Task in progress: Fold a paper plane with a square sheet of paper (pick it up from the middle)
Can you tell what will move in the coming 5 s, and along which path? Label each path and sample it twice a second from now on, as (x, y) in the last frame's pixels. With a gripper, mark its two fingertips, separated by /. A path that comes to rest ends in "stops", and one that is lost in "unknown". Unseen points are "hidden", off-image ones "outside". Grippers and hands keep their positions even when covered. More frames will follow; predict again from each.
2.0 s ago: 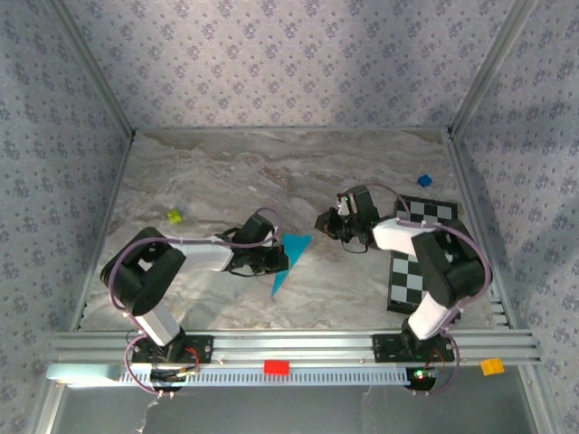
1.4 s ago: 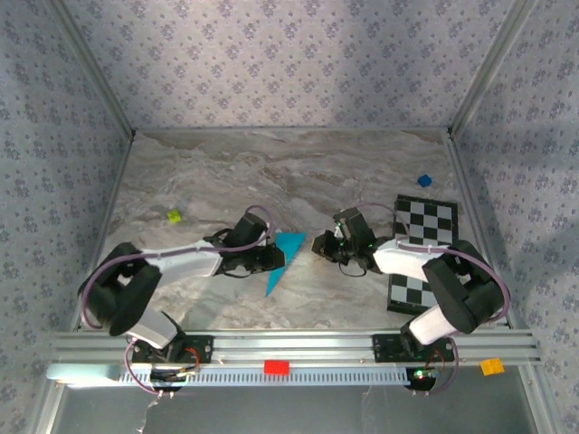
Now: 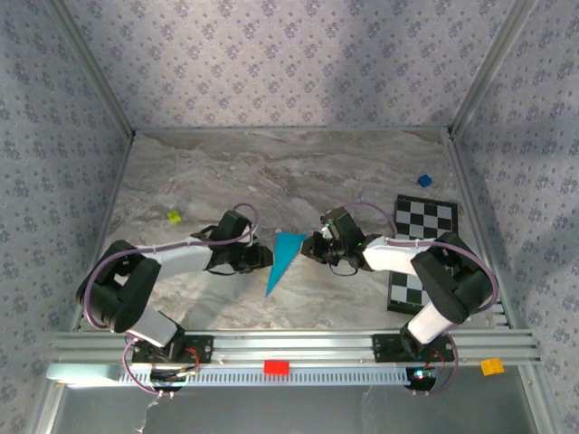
blue folded paper: (284, 255) (284, 255) (284, 256) (285, 257) (285, 258) (283, 258) (276, 254) (268, 248) stops
robot's left gripper: (267, 265)/(273, 263) (269, 267)/(275, 265) (270, 267)/(275, 265) (273, 268)/(277, 267) (276, 269)/(278, 268) (279, 267)/(279, 267) (274, 262)/(274, 262) (265, 258)/(265, 258) stops
robot's right gripper: (301, 251)/(304, 252) (301, 253)/(303, 254) (299, 256)/(301, 257) (294, 257)/(295, 258) (293, 258)/(294, 259) (292, 258)/(294, 259) (292, 252)/(297, 254) (282, 250)/(290, 253) (277, 250)/(286, 254) stops

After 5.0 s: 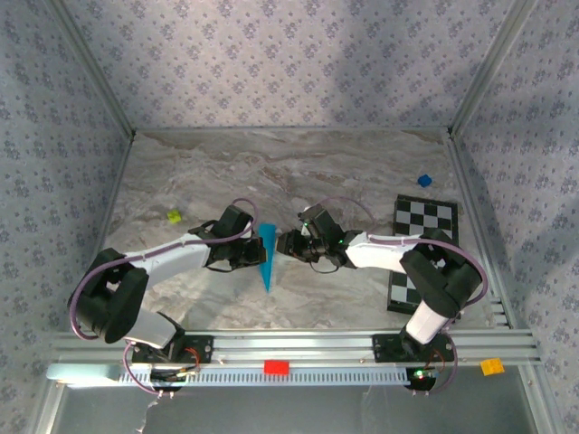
robot's right gripper: (277, 248)/(286, 251) (277, 247)/(285, 250) (270, 242)/(279, 246) (270, 247)/(276, 250) (274, 252)/(275, 253) (273, 252)/(275, 252) (274, 253)/(275, 253) (274, 254)/(276, 255) (286, 246)/(294, 250) (297, 251)/(305, 255) (298, 252)/(307, 256)

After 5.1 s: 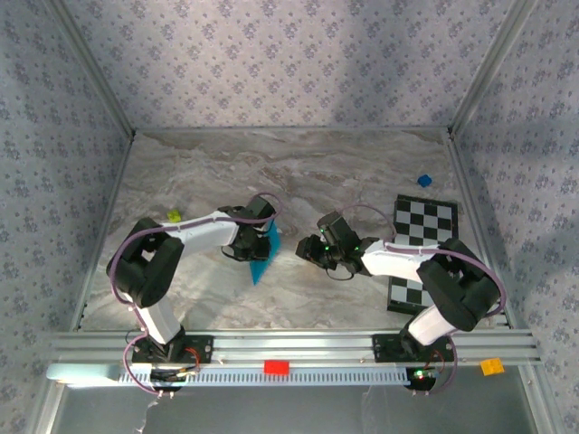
robot's left gripper: (259, 258)/(262, 258) (260, 257)/(264, 257) (263, 255)/(267, 254) (263, 252)/(268, 252) (263, 251)/(270, 250) (262, 248)/(271, 247) (260, 247)/(272, 246) (257, 248)/(270, 247) (251, 240)/(266, 238) (171, 233)/(204, 221) (139, 231)/(170, 217)
robot's right gripper: (298, 252)/(307, 256) (300, 247)/(309, 251) (313, 239)/(325, 244) (327, 236)/(339, 241) (335, 238)/(347, 242) (336, 239)/(348, 244) (339, 238)/(351, 242) (343, 237)/(355, 242) (357, 232)/(371, 238) (393, 209)/(421, 216) (388, 212)/(413, 213)

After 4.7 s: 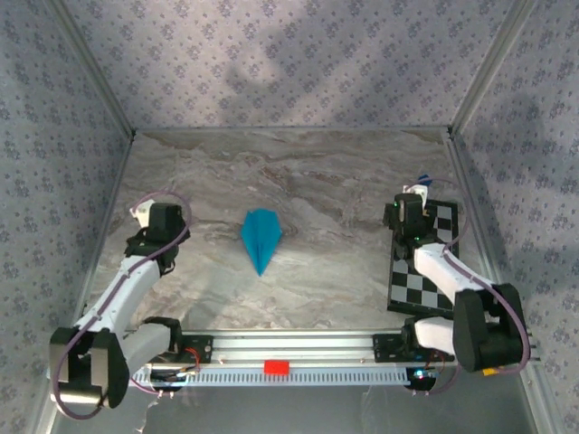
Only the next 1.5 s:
robot's left gripper: (142, 241)/(173, 225) (149, 223)/(179, 214) (159, 214)/(190, 209) (159, 213)/(190, 208)

